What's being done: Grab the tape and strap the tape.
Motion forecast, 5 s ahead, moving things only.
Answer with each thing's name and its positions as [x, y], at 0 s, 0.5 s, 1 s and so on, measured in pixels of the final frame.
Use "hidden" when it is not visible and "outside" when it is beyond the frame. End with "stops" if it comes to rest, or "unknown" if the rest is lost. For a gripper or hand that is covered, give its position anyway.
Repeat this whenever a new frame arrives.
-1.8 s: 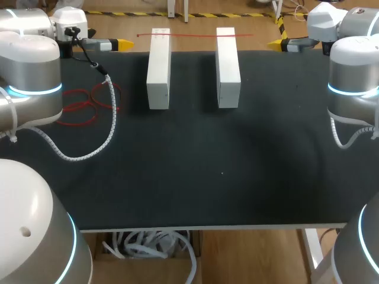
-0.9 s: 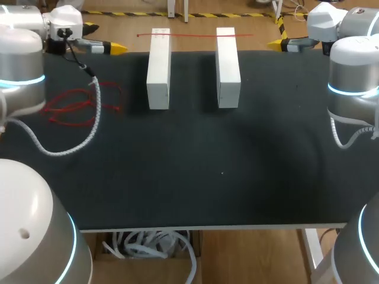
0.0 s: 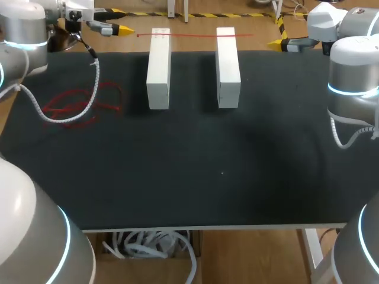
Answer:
red cable tie: [195, 35] [195, 35] [195, 35] [195, 35] [195, 35] [195, 35] [195, 35] [185, 33] [181, 35] [179, 24] [180, 19]
robot's left gripper: [126, 22] [131, 22] [134, 25] [140, 28] [138, 33] [139, 34] [138, 36] [138, 36] [139, 33] [134, 13] [139, 6]

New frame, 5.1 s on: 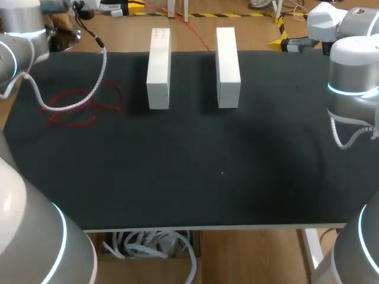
red cable tie: [181, 19] [196, 24] [202, 20] [211, 18] [223, 9] [230, 4] [228, 13] [228, 13] [229, 18] stops
robot's left gripper: [140, 4] outside outside outside outside outside outside stops

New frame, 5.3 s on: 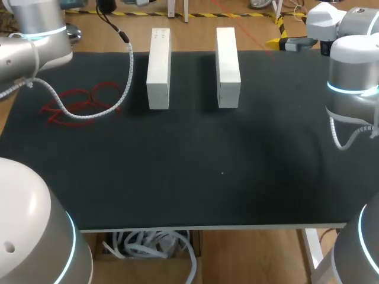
robot's right gripper: [285, 32] [277, 33] [275, 28] [270, 28] [260, 25] [266, 22] [267, 23] [267, 23] [266, 24] stops

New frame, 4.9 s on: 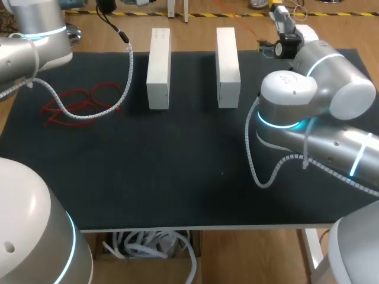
red cable tie: [230, 12] [230, 10] [230, 15] [230, 13] [231, 10] [232, 9] [233, 9] [233, 9] [234, 7] [234, 9] [235, 5]
robot's right gripper: [264, 22] [266, 23] [270, 26] [270, 22] [270, 24] [272, 24] [272, 27] [273, 28] [273, 28] [276, 29] [278, 30]

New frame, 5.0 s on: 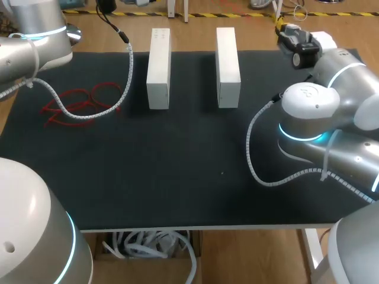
red cable tie: [235, 5] [232, 7] [229, 9] [226, 7] [228, 7] [229, 9] [231, 10] [232, 11] [233, 12] [230, 37] [230, 40]
robot's right gripper: [278, 30] [275, 30] [274, 27] [274, 28] [273, 30] [274, 29] [273, 29] [273, 29] [274, 29] [280, 19] [272, 18]

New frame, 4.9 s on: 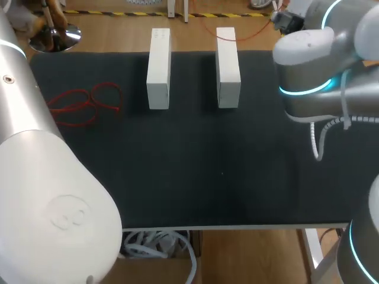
red cable tie: [230, 40] [230, 41] [230, 41] [230, 40] [230, 36] [230, 34] [231, 32] [232, 30] [231, 31] [231, 31] [229, 29]
robot's right gripper: [274, 18] [271, 15] [271, 14] [271, 16] [268, 10] [265, 15] [266, 10] [270, 9] [269, 11] [269, 10] [264, 3]

